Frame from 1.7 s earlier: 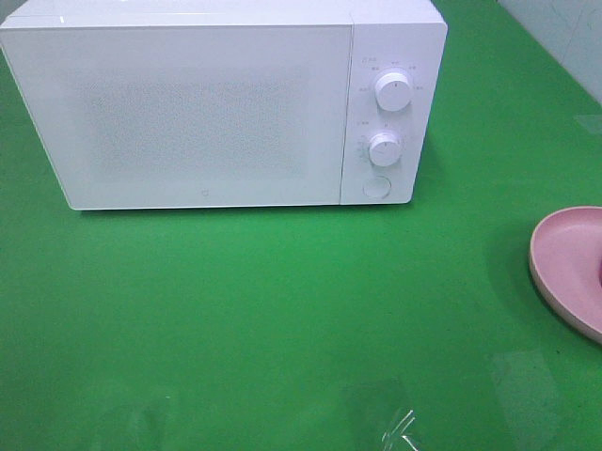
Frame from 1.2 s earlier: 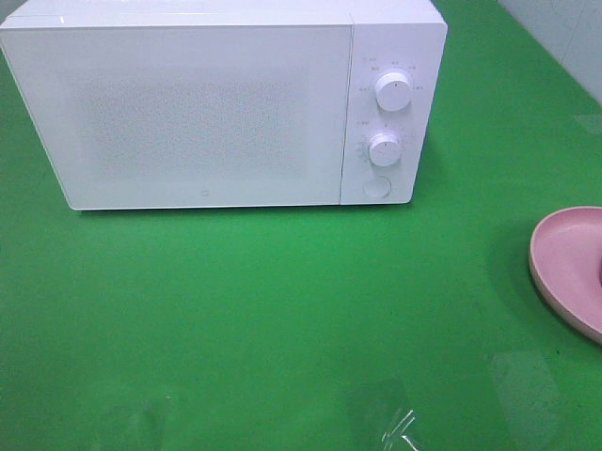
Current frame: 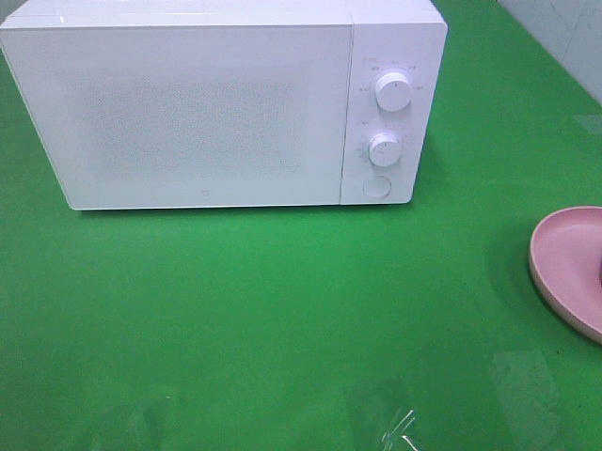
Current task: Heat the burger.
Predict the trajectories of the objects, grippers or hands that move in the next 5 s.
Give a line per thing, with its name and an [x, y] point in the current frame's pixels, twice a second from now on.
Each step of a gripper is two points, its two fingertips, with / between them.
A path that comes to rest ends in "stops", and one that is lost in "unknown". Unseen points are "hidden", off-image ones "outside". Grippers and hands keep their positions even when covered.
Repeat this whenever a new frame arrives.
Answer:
black gripper: outside outside outside outside outside [532, 136]/[540, 136] [478, 178]/[486, 178] [451, 201]/[458, 202] [451, 199]/[457, 204] [449, 202]/[452, 209] [436, 213]/[438, 219]

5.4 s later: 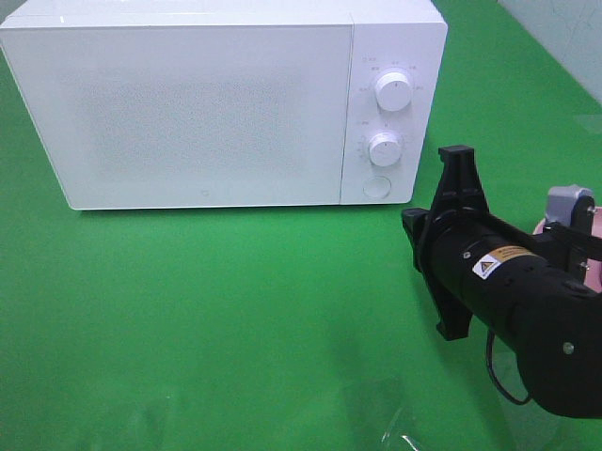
white microwave door: [193, 116] [193, 116] [193, 116] [193, 116] [193, 116] [193, 116] [168, 147] [136, 186] [98, 210] [70, 225] [70, 225]
black gripper: [425, 221]/[427, 227] [402, 202]/[404, 208] [384, 188]/[385, 193] [377, 184]/[378, 189] [376, 184]/[377, 190] [375, 183]/[376, 189] [375, 183]/[376, 189] [374, 183]/[375, 189] [372, 185]/[373, 191] [367, 192]/[368, 197] [348, 214]/[352, 220]

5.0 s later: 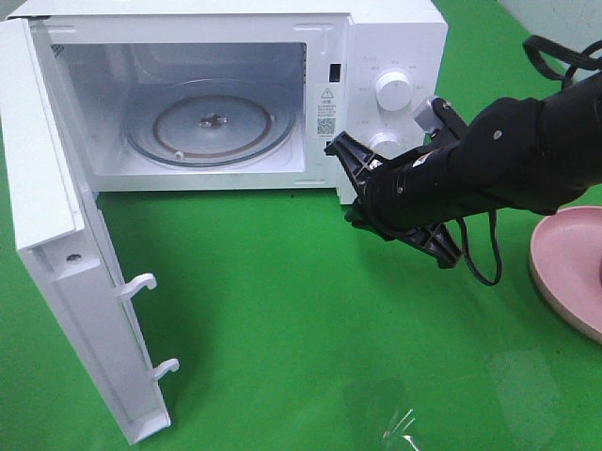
black gripper: [348, 214]/[352, 220] [370, 273]/[377, 276] [449, 275]/[457, 279] [508, 259]/[570, 258] [535, 278]/[600, 272] [510, 299]/[594, 289] [499, 309]/[579, 294] [521, 304]/[568, 291] [541, 301]/[560, 290] [555, 308]/[568, 297] [568, 316]/[579, 303]

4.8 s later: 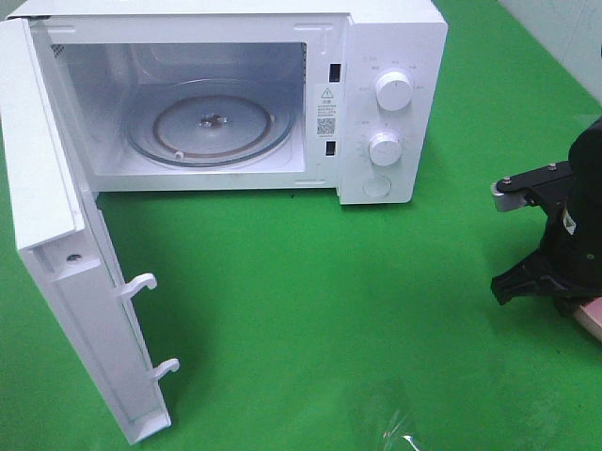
pink plate: [600, 274] [600, 274] [600, 274] [600, 270] [600, 265] [582, 263] [552, 253] [502, 253] [438, 252] [376, 257] [347, 243]
burger: hidden hidden hidden hidden hidden [598, 244] [580, 220] [521, 206] [442, 193] [371, 195] [337, 186]
black gripper: [564, 313]/[576, 301] [571, 319]/[582, 306] [576, 324]/[587, 310] [581, 327]/[590, 312] [585, 330]/[595, 312] [584, 334]/[595, 313] [574, 329]/[583, 305] [535, 332]/[543, 306] [481, 331]/[487, 306] [436, 334]/[444, 310] [410, 313]/[419, 290]

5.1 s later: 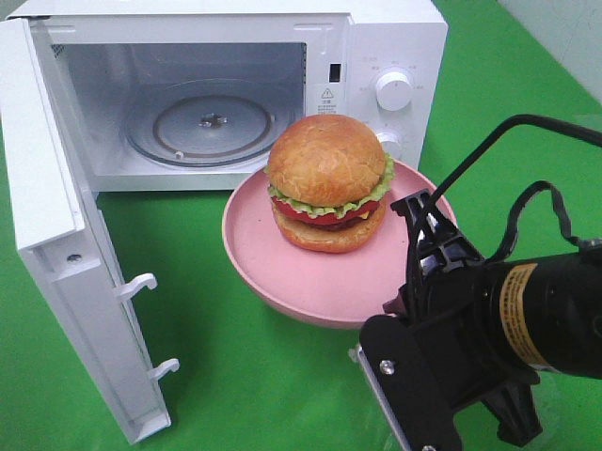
pink plate: [340, 239] [341, 232] [293, 251] [259, 223] [239, 188] [214, 168] [197, 155] [187, 126] [192, 122] [201, 124] [204, 125]
burger: [328, 183] [327, 183] [277, 204] [251, 175] [237, 142] [216, 121] [200, 112] [192, 88] [195, 84] [202, 86] [203, 86]
black gripper: [404, 307]/[413, 285] [413, 291]/[423, 269] [373, 290]/[384, 268] [326, 254]/[337, 233] [292, 216]/[301, 197] [259, 194]/[268, 176] [236, 178]/[245, 162] [219, 152]/[227, 137] [220, 147]/[227, 133] [225, 148]/[231, 134] [225, 149]/[232, 131]

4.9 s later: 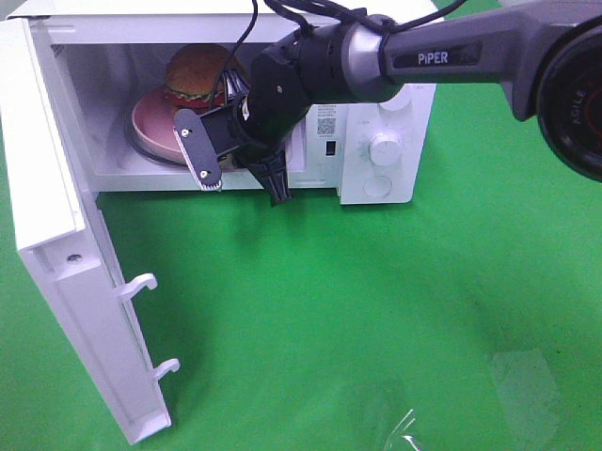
black gripper: [227, 149]/[233, 134] [216, 149]/[229, 119] [214, 154]/[235, 107] [239, 174]/[251, 106] [264, 194]/[266, 104] [310, 217]/[320, 130] [368, 241]/[398, 174] [426, 266]/[477, 217] outside outside outside

